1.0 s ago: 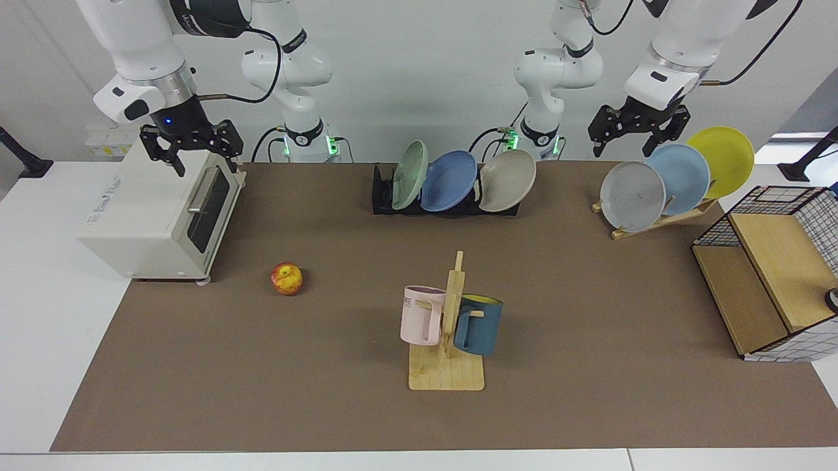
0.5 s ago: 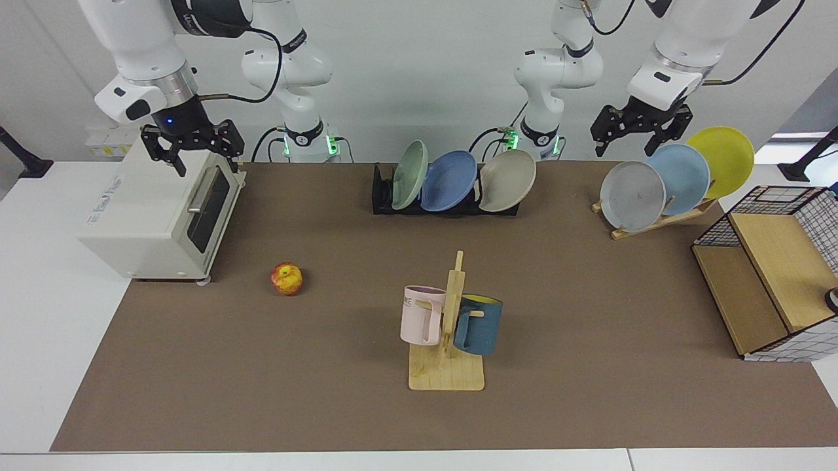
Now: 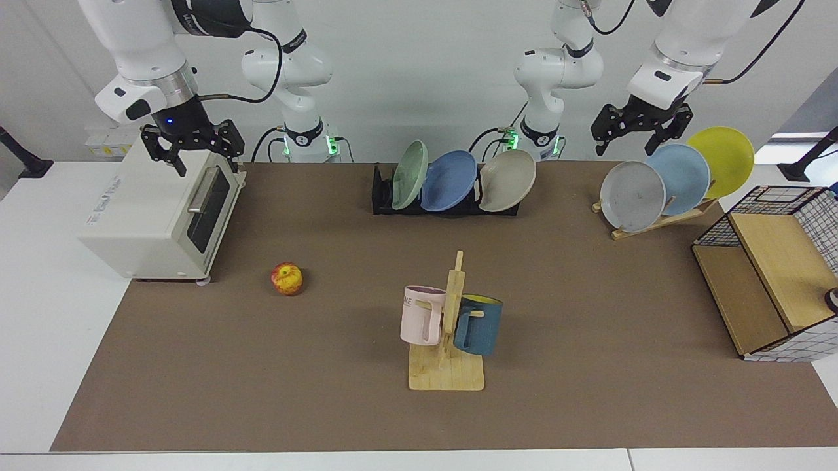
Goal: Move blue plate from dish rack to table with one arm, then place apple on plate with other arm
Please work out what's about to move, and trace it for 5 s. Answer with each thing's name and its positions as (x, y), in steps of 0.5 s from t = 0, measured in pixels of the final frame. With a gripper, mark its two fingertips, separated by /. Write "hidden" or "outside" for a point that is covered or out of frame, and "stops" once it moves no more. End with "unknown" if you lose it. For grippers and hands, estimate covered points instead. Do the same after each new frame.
blue plate: (448, 181) (448, 181) (448, 181) (448, 181) (448, 181) (448, 181) (447, 181) (447, 180) (460, 178) (485, 189) (472, 242)
robot's left gripper: (601, 151)/(647, 150) (595, 146)/(640, 145) (541, 152)/(582, 152) (485, 160)/(520, 164) (468, 167)/(500, 176) (455, 173)/(485, 183) (452, 173)/(474, 180) (458, 175)/(464, 176) (492, 169)/(498, 171) (512, 192)/(517, 193) (483, 243)/(487, 244)
robot's right gripper: (188, 176)/(236, 172) (188, 176)/(236, 172) (188, 176)/(236, 172) (187, 176)/(236, 172) (187, 176)/(235, 172) (186, 176)/(235, 172) (186, 176)/(234, 172) (177, 173)/(225, 171) (179, 182)/(227, 180) (208, 230)/(252, 226) (256, 287)/(293, 280)

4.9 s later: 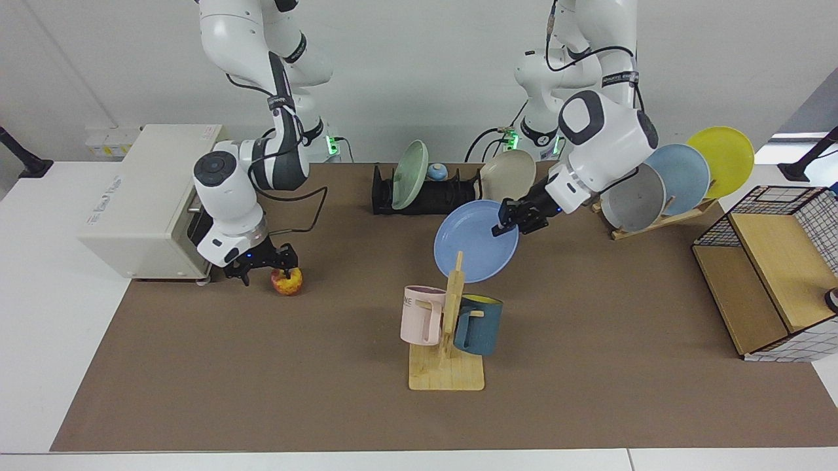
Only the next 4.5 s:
blue plate: (475, 241) (452, 254) (416, 272) stops
red-yellow apple: (287, 279) (288, 279) (284, 279) (282, 280) (316, 274) (378, 263) (413, 259) stops
robot's left gripper: (489, 239)/(493, 240) (456, 258)/(460, 259) (439, 258)/(460, 264) (453, 243)/(485, 253) (511, 208)/(553, 212) (557, 165)/(602, 166) (566, 161)/(611, 161) (567, 160)/(612, 160) stops
robot's right gripper: (253, 286)/(291, 280) (256, 287)/(294, 279) (261, 285)/(298, 278) (268, 290)/(302, 281) (285, 290)/(314, 284) (385, 260)/(413, 258) (402, 265)/(428, 264) (403, 271)/(429, 269) (395, 273)/(430, 272) (315, 263)/(356, 260)

